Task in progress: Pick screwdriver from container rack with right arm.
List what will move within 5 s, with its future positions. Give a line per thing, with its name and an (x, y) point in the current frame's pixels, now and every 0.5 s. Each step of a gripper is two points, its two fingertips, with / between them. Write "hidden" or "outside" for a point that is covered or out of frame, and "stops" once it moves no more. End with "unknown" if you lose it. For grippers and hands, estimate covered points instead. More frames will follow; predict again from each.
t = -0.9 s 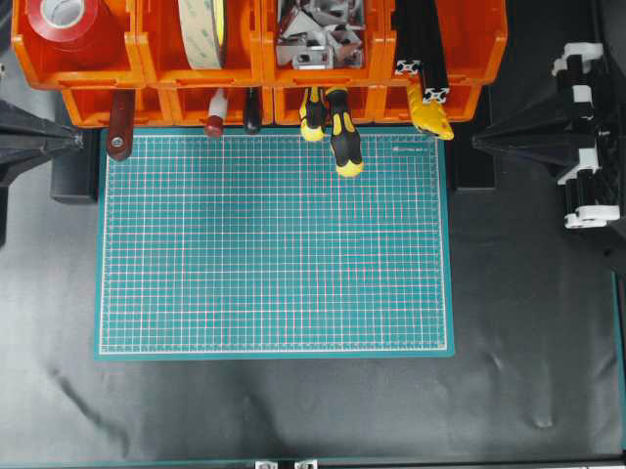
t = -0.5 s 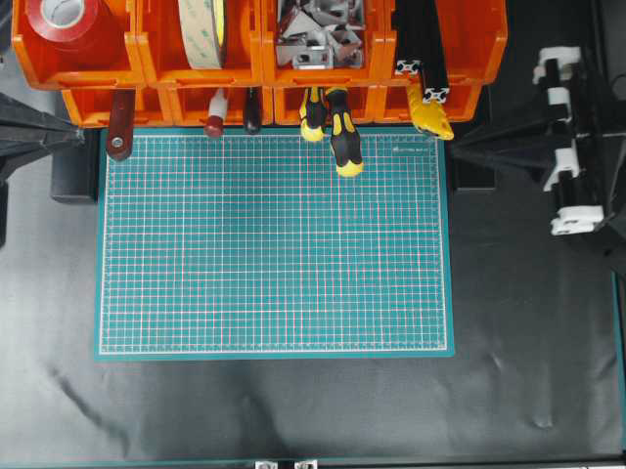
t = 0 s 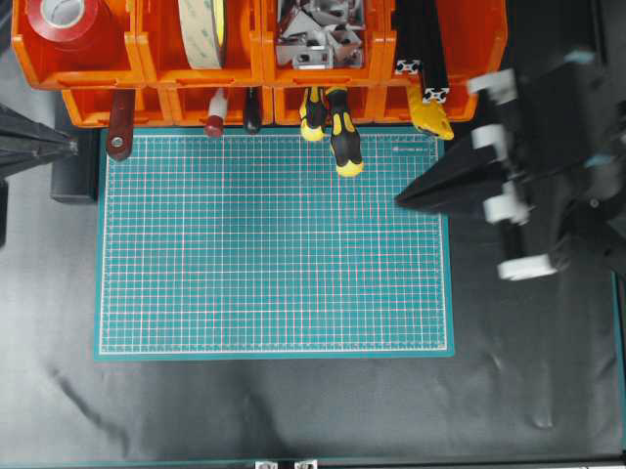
yellow and black screwdriver: (339, 103) (339, 103) (339, 103) (339, 103) (339, 102) (339, 102) (339, 101) (357, 118) (380, 140) (403, 162) (389, 245)
robot's left gripper: (79, 139)/(78, 148) (69, 137)/(68, 146) (71, 141)/(70, 149) (73, 155)/(72, 163) (76, 156)/(74, 164) (76, 156)/(75, 164) (77, 156)/(76, 164) (78, 155)/(76, 164) (78, 156)/(77, 164) (78, 156)/(76, 164) (73, 154)/(71, 162)
robot's right gripper: (401, 209)/(399, 197) (349, 222)/(346, 211) (378, 204)/(379, 193) (372, 231)/(372, 172) (349, 191)/(349, 142) (342, 176)/(345, 130) (342, 169)/(344, 138) (354, 166)/(360, 136) (394, 196)/(401, 169) (429, 232)/(441, 210) (429, 330)/(439, 314)

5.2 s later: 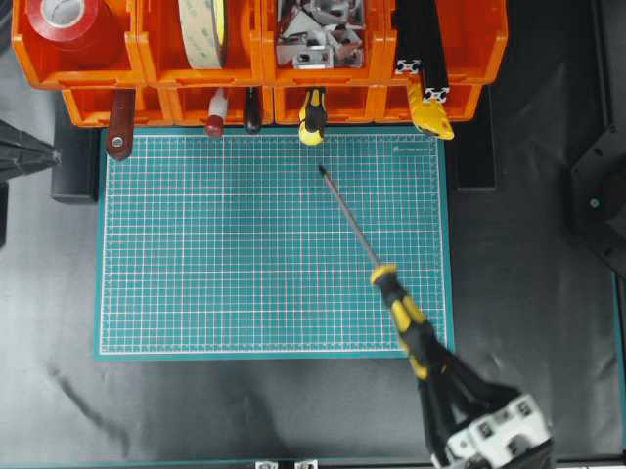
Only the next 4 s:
yellow and black screwdriver: (382, 279) (314, 303) (272, 258) (257, 247) (267, 238) (296, 214) (314, 199) stops
robot's right gripper: (417, 362)/(424, 348) (355, 360)/(350, 344) (302, 300)/(291, 278) (299, 302)/(288, 279) (303, 314)/(286, 279) (307, 322)/(290, 271) (323, 323)/(329, 255) (377, 291)/(398, 210) (426, 238)/(434, 154)

